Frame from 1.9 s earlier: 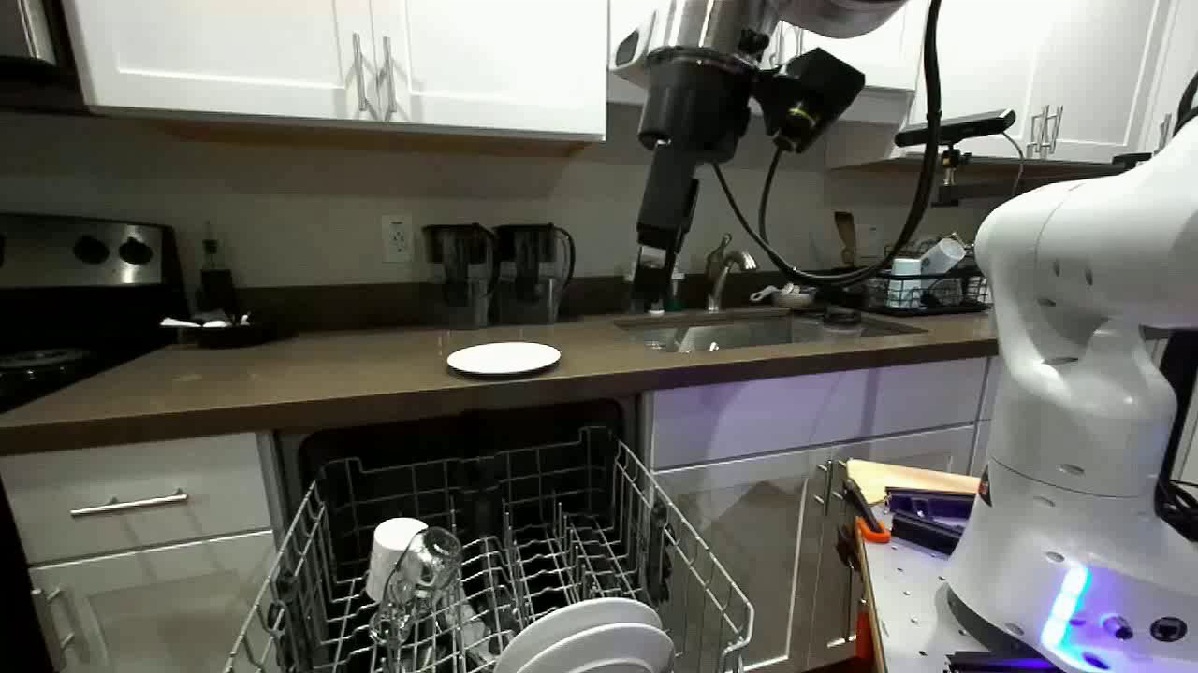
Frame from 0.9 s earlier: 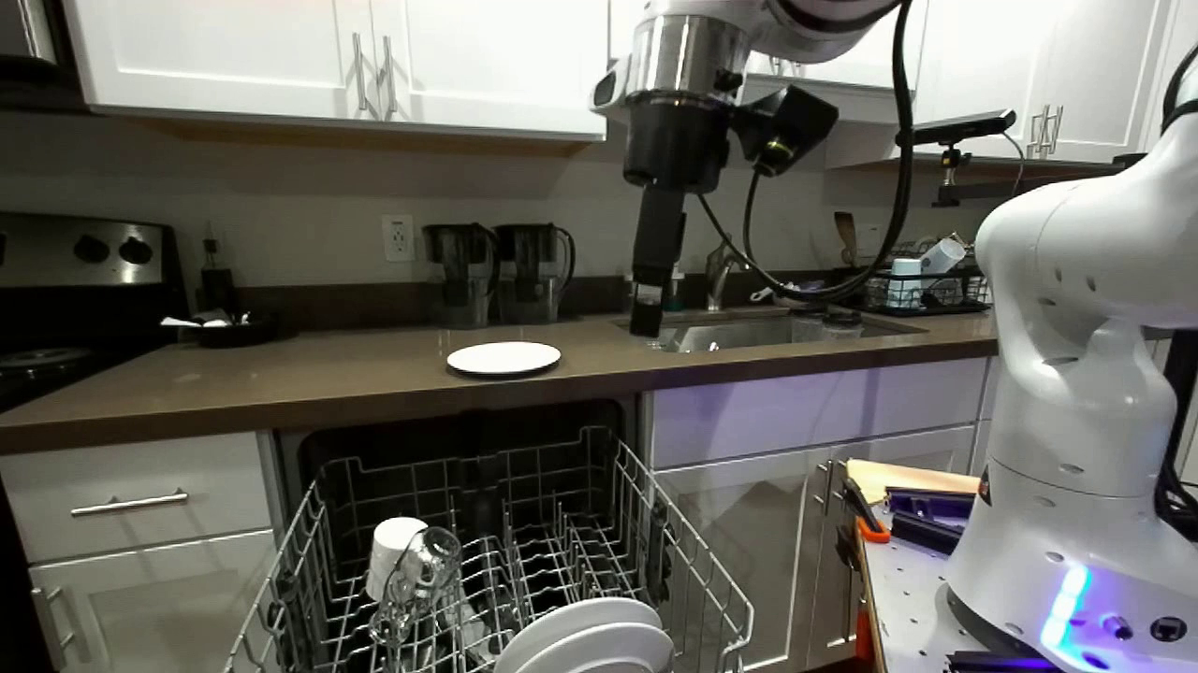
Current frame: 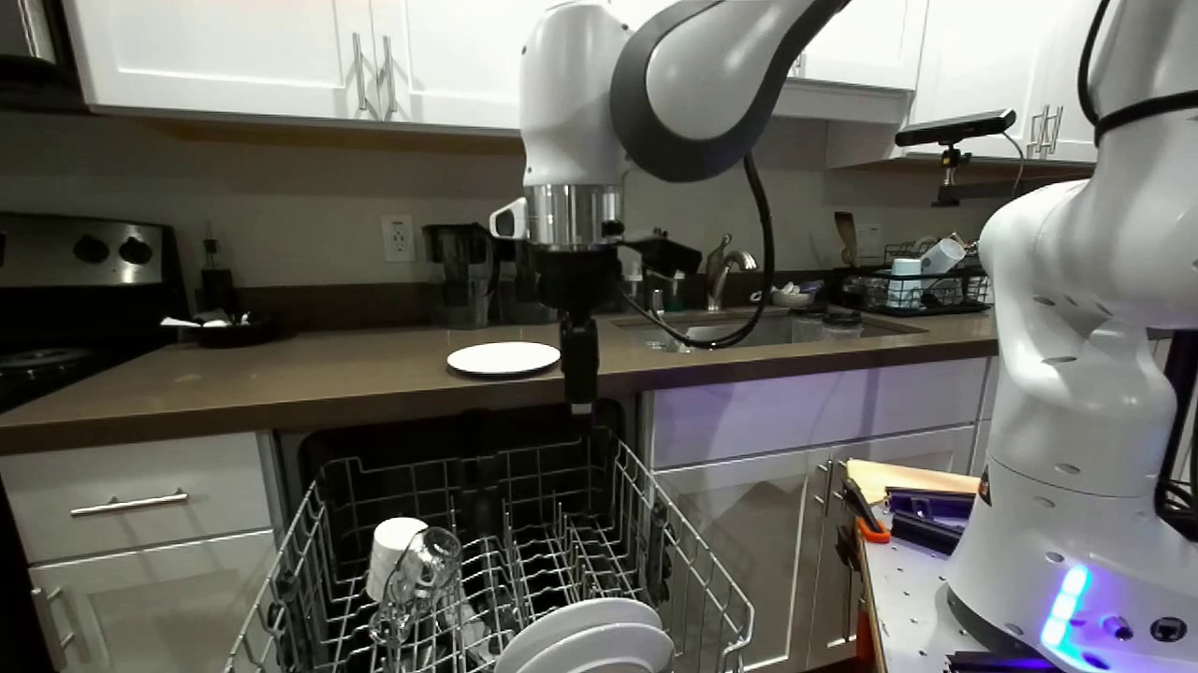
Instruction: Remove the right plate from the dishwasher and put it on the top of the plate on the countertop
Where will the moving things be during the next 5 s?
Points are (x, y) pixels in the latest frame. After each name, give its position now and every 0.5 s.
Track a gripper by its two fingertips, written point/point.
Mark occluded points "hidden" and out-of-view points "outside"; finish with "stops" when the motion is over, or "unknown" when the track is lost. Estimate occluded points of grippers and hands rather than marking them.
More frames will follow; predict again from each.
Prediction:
white plate: (578, 660) (578, 660) (578, 660) (578, 660) (578, 660) (578, 660) (580, 655) (591, 632) (587, 595) (570, 526) (548, 462)
gripper: (581, 396)/(582, 432) (573, 440)/(573, 482) (576, 467)/(579, 513) (560, 519)/(569, 574) (544, 554)/(551, 612) (555, 599)/(560, 644) (570, 638)/(572, 652) (581, 608)/(582, 614) (576, 573)/(577, 578) (561, 501)/(561, 505) (542, 446)/(542, 452)

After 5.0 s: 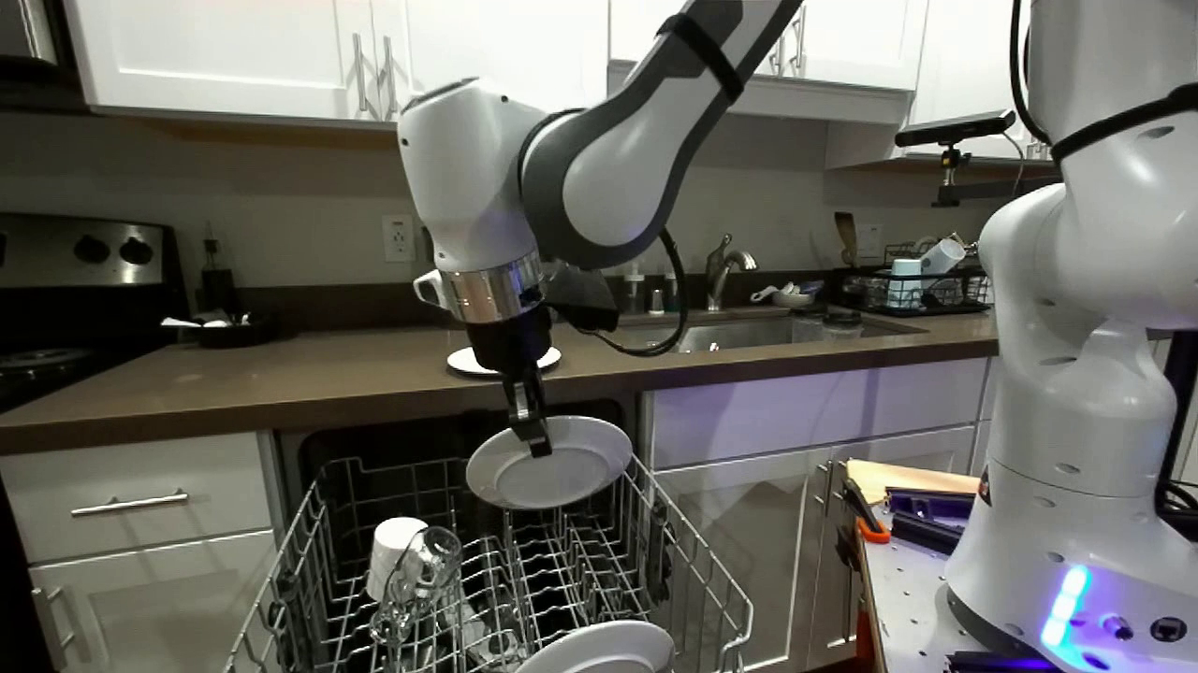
white plate: (548, 462) (540, 442) (542, 411) (538, 373) (524, 333) (526, 319) (515, 326) (504, 335) (496, 344) stops
gripper: (542, 446)/(542, 452) (532, 429)/(532, 436) (536, 420)/(536, 426) (531, 369)/(531, 376) (516, 326)/(516, 333) (524, 317)/(524, 324) (516, 324)/(517, 330) (495, 337)/(495, 343) (488, 345)/(488, 350) (488, 346)/(488, 352) (494, 353)/(494, 364)

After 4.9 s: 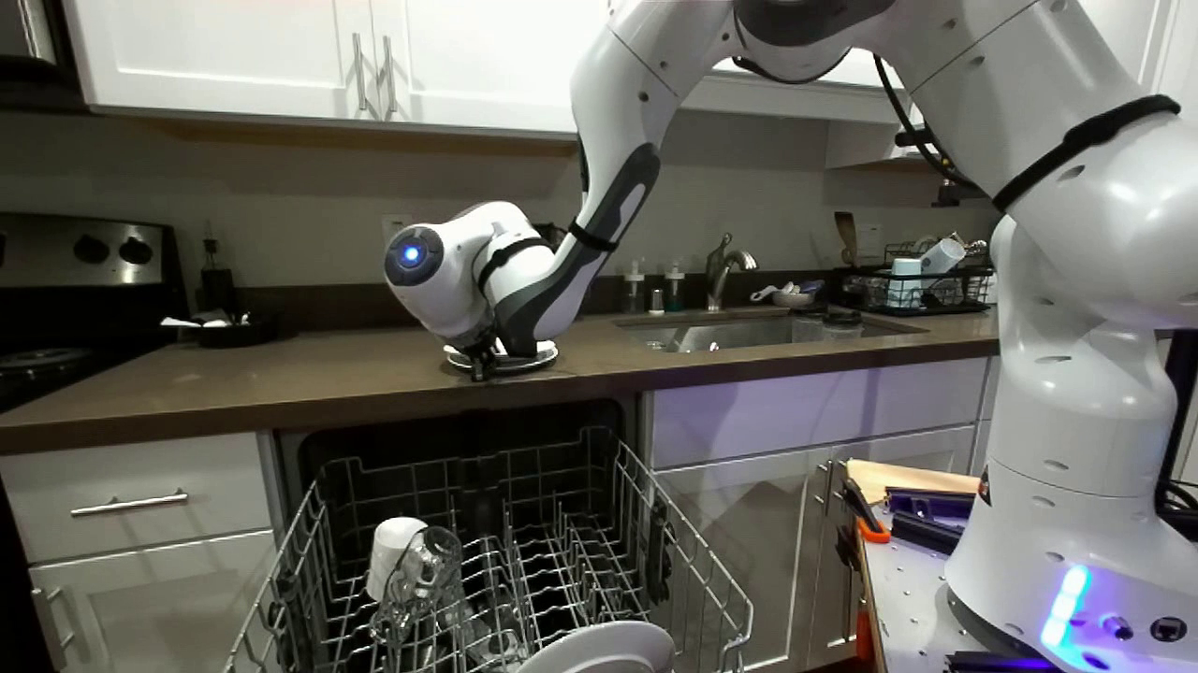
gripper: (494, 353)/(494, 364) (493, 335)/(492, 365) (492, 333)/(490, 368) (495, 334)/(494, 369) (502, 334)/(500, 369) (507, 331)/(505, 368) stops

